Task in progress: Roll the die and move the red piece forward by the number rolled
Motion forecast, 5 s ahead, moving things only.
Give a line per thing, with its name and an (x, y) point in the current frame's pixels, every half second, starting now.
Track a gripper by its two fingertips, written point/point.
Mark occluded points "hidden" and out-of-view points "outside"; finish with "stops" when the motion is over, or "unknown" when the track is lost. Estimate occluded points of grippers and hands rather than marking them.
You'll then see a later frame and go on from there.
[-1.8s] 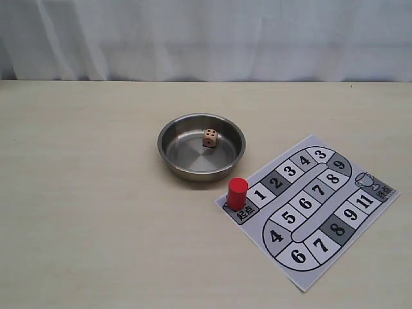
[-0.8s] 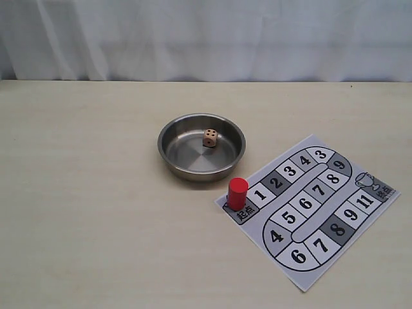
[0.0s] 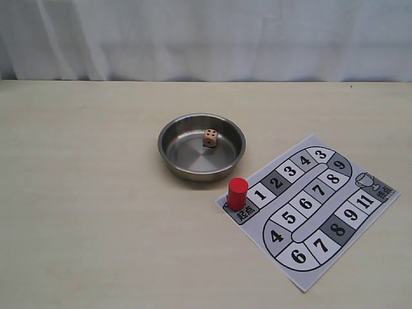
wooden die: (210, 138) (210, 138) (210, 138) (210, 138) (210, 138) (210, 138) hidden (197, 132) hidden hidden hidden
robot's right gripper: outside (346, 88)/(354, 86) (236, 102)/(260, 91) (189, 131)/(217, 118) (192, 138)/(219, 124) (194, 147)/(220, 133) (202, 143)/(213, 137) (204, 128)/(208, 126) (186, 127)/(213, 120) (185, 136)/(209, 130) (188, 136)/(207, 131)

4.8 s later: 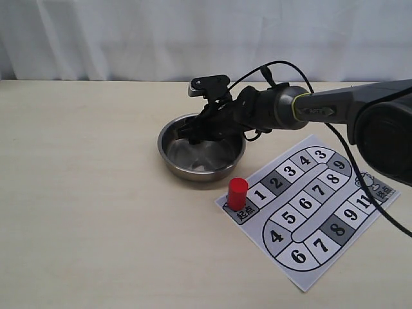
wooden die: hidden hidden hidden (250, 126) (370, 166) (322, 197) (255, 220) (221, 234) (187, 249) (174, 255) (174, 255)
robot's right gripper: (186, 135)/(209, 129) (189, 136)/(206, 132) (182, 127)/(200, 123) (239, 128)/(260, 121) (365, 167)/(390, 163) (354, 184)/(377, 182) (351, 193)/(391, 195) (357, 195)/(379, 197) (325, 202)/(328, 203) (256, 221)/(258, 220) (197, 271)/(199, 268)

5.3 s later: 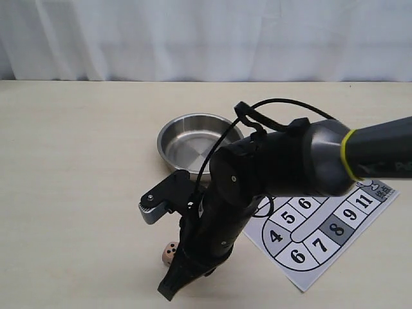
red cylindrical game piece: hidden hidden hidden hidden hidden (237, 194) (237, 194) (238, 195) (265, 179) (266, 177) (272, 174)
robot's right gripper: (189, 272)/(191, 270) (187, 275)/(189, 272) (187, 274)/(188, 271) (187, 275)/(189, 273) (207, 219)/(208, 217) (229, 182)/(262, 162) (221, 199)/(250, 179) (227, 198)/(245, 185) (255, 174)/(275, 164) (253, 185)/(273, 178) (266, 166)/(286, 160)

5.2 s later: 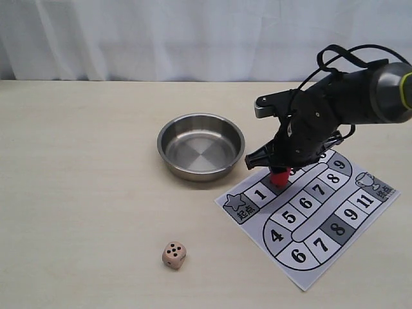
red cylindrical game piece: (281, 171) (281, 167) (295, 157) (300, 156) (308, 151) (317, 149) (325, 147) stops
robot's right gripper: (271, 170)/(291, 165) (271, 166)/(291, 160) (286, 153)/(306, 150) (283, 152)/(303, 148) (298, 151)/(318, 150) (319, 140)/(339, 140) (314, 147)/(336, 147) (311, 124)/(340, 126) (347, 141)/(349, 141) (355, 157)/(358, 156) outside

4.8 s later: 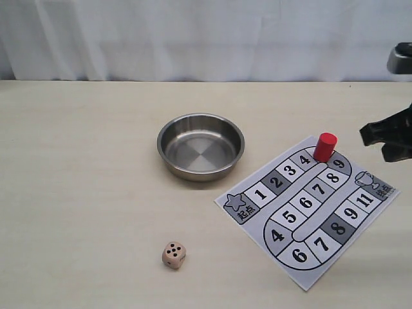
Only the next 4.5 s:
robot's right gripper: (386, 153)/(389, 153) outside outside outside outside outside stops

